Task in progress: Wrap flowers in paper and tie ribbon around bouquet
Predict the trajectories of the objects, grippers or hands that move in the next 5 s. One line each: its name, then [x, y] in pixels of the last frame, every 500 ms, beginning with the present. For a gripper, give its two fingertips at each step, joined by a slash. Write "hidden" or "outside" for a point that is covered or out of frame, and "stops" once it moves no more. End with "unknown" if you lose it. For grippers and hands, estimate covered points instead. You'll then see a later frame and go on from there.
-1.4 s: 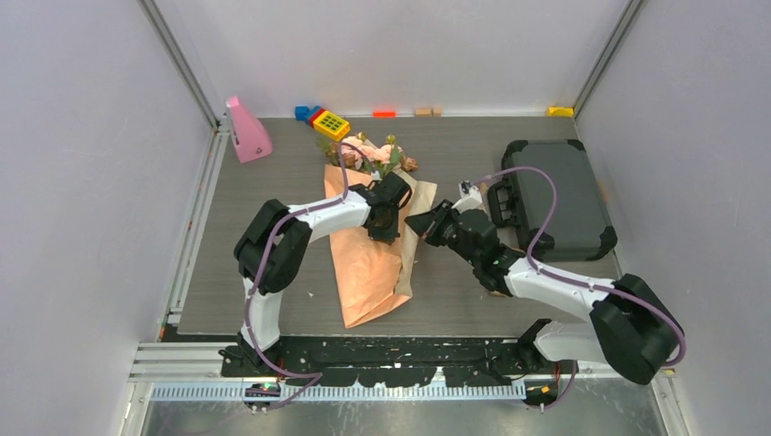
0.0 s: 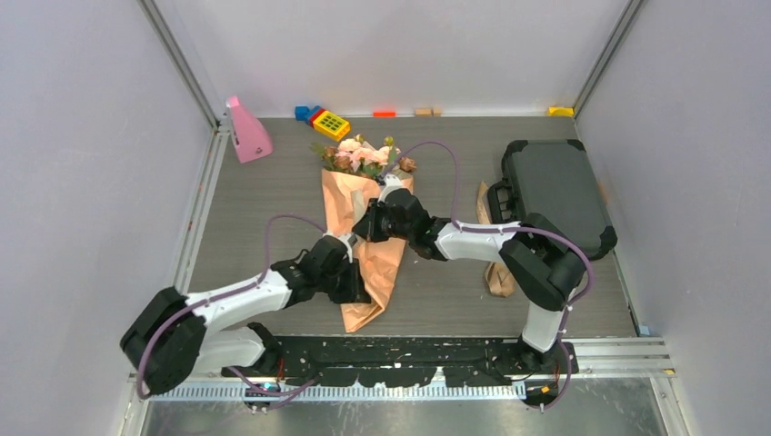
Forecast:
robot's left gripper: [366, 300]/[370, 299] [368, 306]/[371, 305] [378, 323]/[380, 323] [351, 300]/[363, 299] [311, 251]/[338, 237] [333, 221]/[354, 207] [341, 217]/[341, 217] [340, 207]/[341, 207] [328, 211]/[329, 211] [312, 209]/[334, 200] [327, 252]/[330, 251]
robot's right gripper: [354, 230]/[354, 230] [356, 230]/[356, 230] [354, 232]/[354, 232] [345, 238]/[345, 238] [350, 243]/[350, 243] [349, 243]/[350, 243] [347, 245]/[356, 243] [347, 276]/[368, 261] [354, 301]/[371, 285] stops

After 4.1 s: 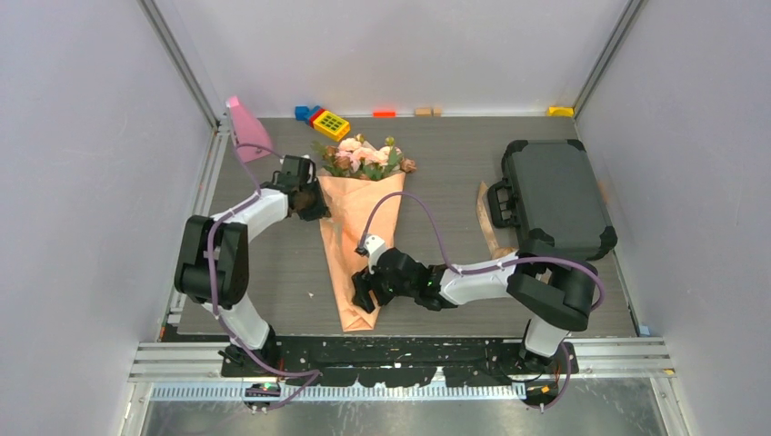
robot's left gripper: [325, 214]/[329, 213] [310, 216]/[333, 207] [330, 250]/[331, 250] [333, 249]/[333, 249] [332, 250]/[332, 249] [319, 261]/[338, 248] [339, 300]/[346, 296] stops
robot's right gripper: [354, 301]/[371, 285] [356, 302]/[372, 287] [357, 308]/[372, 291] [342, 284]/[349, 277] [353, 318]/[356, 314] [358, 321]/[361, 317] [358, 319]/[361, 315] [373, 288]/[377, 286] [387, 240]/[388, 241] [402, 201]/[403, 201] [411, 183]/[411, 183]

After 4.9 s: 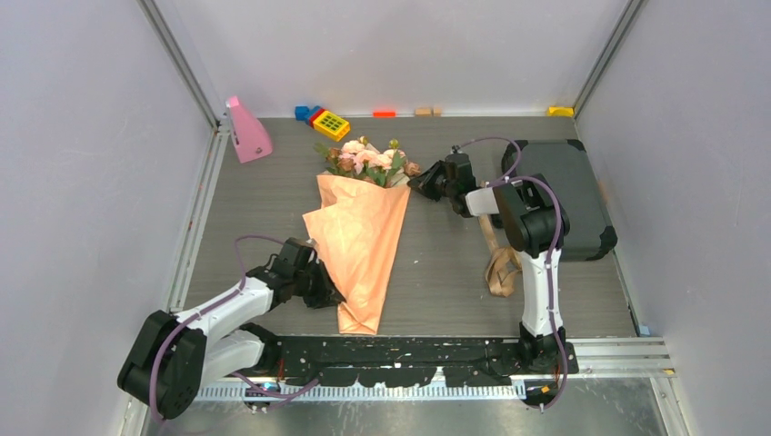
tan ribbon: [501, 258] [501, 258] [501, 258] [501, 258] [501, 258] [479, 254] [446, 250] [423, 248] [411, 252] [404, 253] [415, 248]
robot's left gripper: [342, 303]/[343, 302] [321, 302]/[345, 290] [304, 282]/[336, 269] [286, 269]/[320, 256] [289, 266]/[322, 254] [341, 241]/[365, 239] [371, 223]/[386, 229] [381, 216]/[382, 216] [345, 221]/[345, 221] [335, 228]/[335, 228] [323, 232]/[324, 231]
robot's right gripper: [411, 184]/[411, 184] [422, 170]/[431, 175] [457, 201]/[488, 209] [465, 200]/[491, 200] [472, 205]/[472, 205] [408, 187]/[408, 187] [362, 192]/[362, 192] [353, 196]/[354, 196] [418, 204]/[449, 205] [402, 265]/[419, 259] [408, 259]/[408, 259]

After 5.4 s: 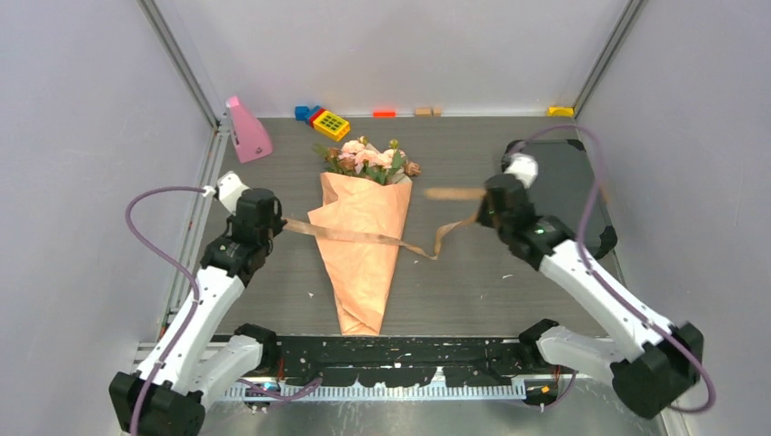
peach wrapping paper: [360, 243] [360, 243] [360, 243] [360, 243] [360, 243] [360, 243] [364, 244] [368, 205] [368, 145] [377, 163] [385, 259]
bunch of pink flowers: [367, 163] [367, 163] [367, 163] [367, 163] [366, 161] [364, 158] [360, 155] [356, 105] [353, 33] [364, 45] [373, 165]
tan ribbon: [424, 245] [401, 243] [394, 245] [395, 247] [395, 247] [395, 246] [395, 245] [395, 239] [395, 249] stops
robot's left gripper: [271, 216]/[271, 216] [215, 235]/[215, 234] [221, 255]/[242, 230] [252, 223]/[276, 200] [319, 236]/[340, 220] [338, 220]/[351, 210] [351, 213]/[351, 213] [357, 181]/[357, 181] [352, 101]/[353, 101] [361, 134]/[362, 134] [361, 226]/[362, 226]
robot's right gripper: [482, 207]/[482, 207] [523, 206]/[523, 206] [498, 225]/[515, 235] [487, 200]/[516, 216] [399, 223]/[424, 228] [374, 210]/[394, 214] [367, 214]/[369, 214] [371, 176]/[372, 176] [370, 99]/[372, 98] [380, 132]/[382, 132] [392, 223]/[393, 223]

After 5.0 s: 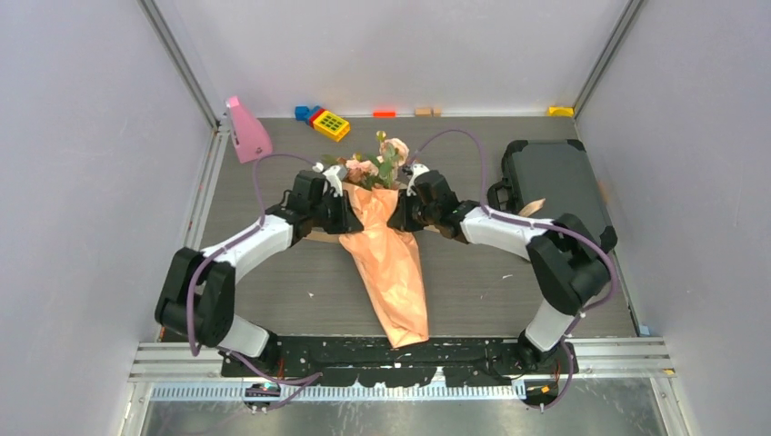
robot's left gripper: [361, 226]/[362, 226] [343, 226]/[362, 223] [323, 216]/[353, 209] [283, 247]/[310, 224] [276, 243]/[290, 214] [284, 236]/[287, 225] [215, 245]/[215, 245] [205, 222]/[205, 222] [292, 173]/[292, 172] [342, 185]/[342, 185] [368, 199]/[368, 199]
robot's right gripper: [392, 222]/[393, 222] [390, 218]/[408, 216] [394, 215]/[424, 210] [364, 243]/[388, 232] [360, 238]/[385, 229] [360, 237]/[385, 229] [361, 237]/[386, 229] [351, 242]/[377, 232] [356, 242]/[385, 233] [417, 205]/[451, 210] [491, 214]/[518, 226]

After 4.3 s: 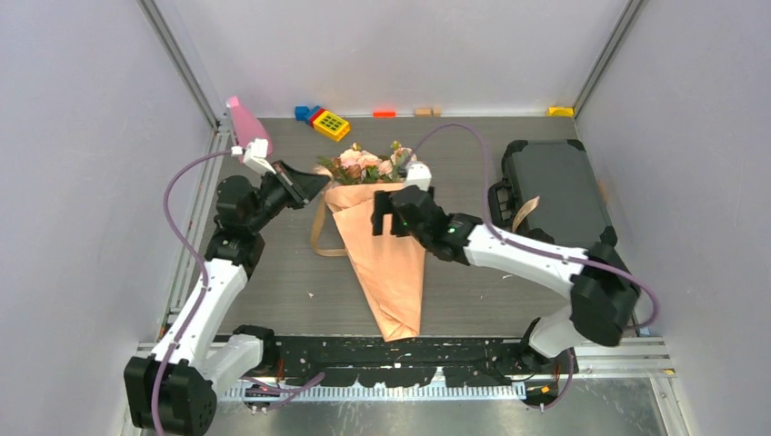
tan ribbon: [402, 243] [403, 244] [403, 244] [403, 244] [397, 242] [381, 236] [383, 237] [392, 240] [396, 241] stops
robot's left gripper: [328, 176]/[328, 176] [364, 197]/[365, 197] [370, 203]/[370, 203] [372, 208]/[372, 208] [386, 213]/[386, 213] [404, 217]/[404, 217] [392, 219]/[392, 219] [386, 223]/[402, 227] [391, 241]/[406, 249] [398, 243]/[399, 243] [403, 238]/[404, 238]
robot's right gripper: [375, 217]/[409, 213] [480, 210]/[511, 223] [503, 222]/[526, 232] [512, 223]/[518, 226] [467, 199]/[467, 199] [379, 205]/[379, 205] [413, 194]/[413, 194] [427, 207]/[427, 207] [428, 208]/[428, 208] [426, 209]/[426, 209] [409, 211]/[409, 211]

